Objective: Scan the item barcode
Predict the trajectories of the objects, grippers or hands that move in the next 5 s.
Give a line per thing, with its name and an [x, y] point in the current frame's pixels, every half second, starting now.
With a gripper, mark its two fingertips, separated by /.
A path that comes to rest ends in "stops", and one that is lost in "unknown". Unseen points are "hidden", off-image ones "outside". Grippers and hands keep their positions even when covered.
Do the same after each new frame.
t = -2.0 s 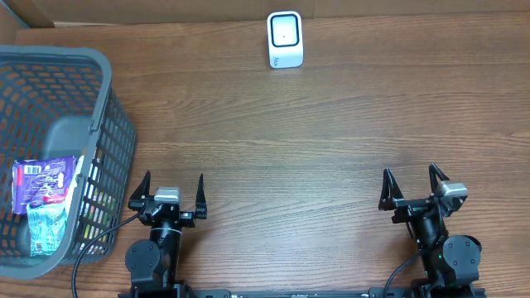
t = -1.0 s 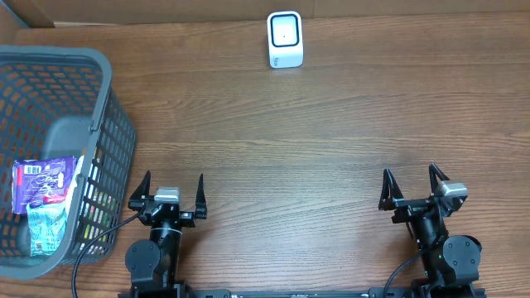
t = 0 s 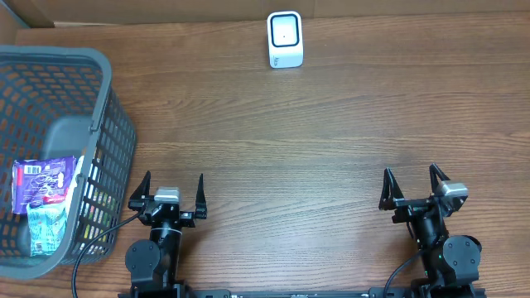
robot's left gripper: [151, 174]/[196, 176] [151, 174]/[196, 176] [161, 171]/[206, 178] [156, 160]/[204, 170] [139, 123]/[191, 128] [128, 89]/[182, 93] [65, 105]/[111, 75] outside/[17, 117] [24, 182]/[46, 146] [48, 185]/[61, 167] [53, 189]/[64, 174]
robot's right gripper: [385, 170]/[428, 166] [388, 169]/[430, 166] [389, 168]/[432, 164] [382, 171]/[426, 161] [384, 163]/[433, 145] [368, 124]/[412, 106] [344, 126]/[377, 112] stops

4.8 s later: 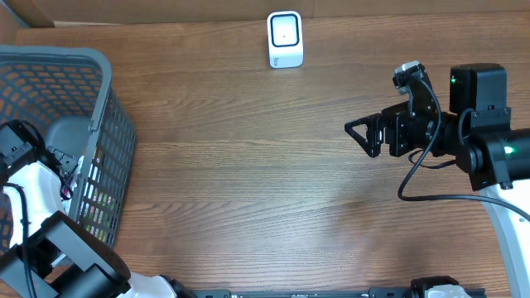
purple packet: [46, 184] hidden [46, 183] [46, 183] [46, 183] [46, 183] [36, 114] [45, 66] [124, 96] [203, 126] [266, 151]
robot's left gripper: [48, 188]/[61, 171] [61, 184]/[61, 184] [21, 157]/[22, 156] [24, 176]/[59, 146] [54, 202]/[73, 167] [62, 187]/[62, 186] [0, 135]/[1, 134] [100, 78]/[100, 77] [249, 132]/[250, 132] [253, 154]/[278, 153] [211, 87]/[244, 81]

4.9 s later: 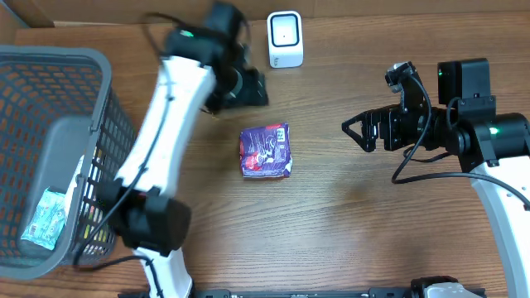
white tube with gold cap: [79, 182] [79, 182] [79, 182] [79, 182] [76, 183] [61, 168] [64, 113] [145, 74] [245, 98] [241, 132] [238, 147]
robot's left gripper: [229, 102]/[260, 98] [75, 112]/[109, 89] [36, 160]/[59, 131] [52, 186]/[78, 165] [79, 193]/[93, 186] [81, 190]/[83, 189] [47, 91]/[50, 90] [161, 46]/[163, 46] [256, 101]/[259, 101] [232, 131]/[234, 131] [225, 146]/[227, 146]

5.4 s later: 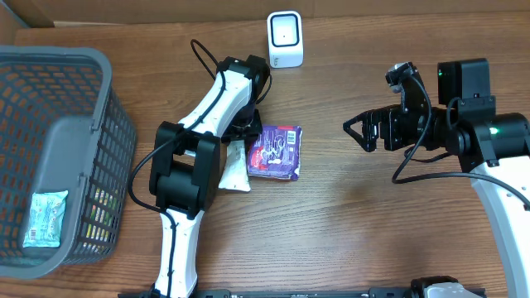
robot's left gripper: [229, 144]/[243, 143] [235, 125]/[251, 124] [194, 70]/[214, 66] [43, 110]/[67, 93] [38, 176]/[52, 160] [63, 205]/[80, 191] [76, 214]/[99, 198] [75, 211]/[99, 197] [83, 208]/[109, 194] [85, 206]/[113, 193] [111, 195]/[112, 194]

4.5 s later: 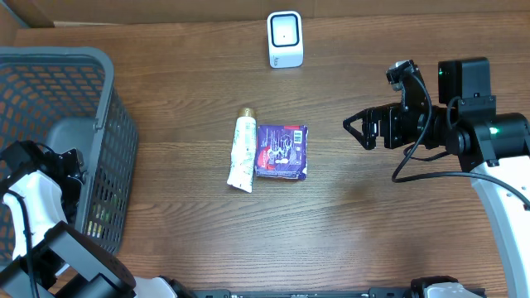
green and yellow snack packet: [94, 214] [92, 209] [89, 205] [76, 166] [60, 118] [69, 124] [69, 124] [69, 124] [69, 124] [69, 124] [73, 126]
robot's left gripper: [85, 206]/[113, 193] [111, 195]/[112, 194] [105, 199]/[105, 199] [76, 165]/[76, 165] [24, 115]/[25, 114] [48, 144]/[66, 130] [49, 135]/[83, 110] [57, 142]/[84, 114] [57, 156]/[71, 123] [62, 155]/[74, 123] [69, 136]/[69, 134]

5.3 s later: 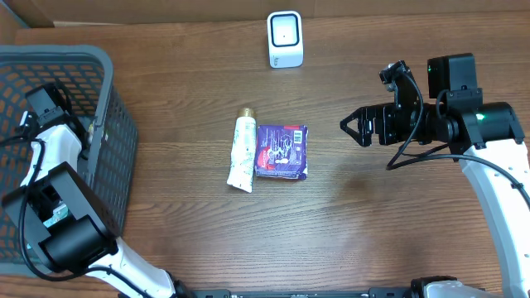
purple packet: [282, 151] [282, 151] [282, 151] [282, 151] [282, 151] [282, 151] [282, 152] [294, 154] [334, 167] [344, 170] [344, 170]
white tube with gold cap: [243, 151] [243, 151] [243, 151] [243, 151] [243, 151] [243, 151] [243, 152] [257, 152] [294, 164] [303, 166] [303, 166]
green and yellow snack packet: [79, 128] [87, 135] [87, 139] [84, 132] [79, 99] [128, 95] [209, 133] [236, 136] [262, 146] [267, 148] [267, 148]
robot's left gripper: [73, 145]/[73, 145] [79, 168]/[90, 138] [82, 155]/[88, 139] [91, 143]/[91, 142] [51, 94]/[52, 92] [143, 92]/[145, 92] [207, 135]/[208, 135] [233, 135]/[235, 135] [259, 144]/[287, 149] [217, 98]/[259, 98] [50, 127]/[96, 96]

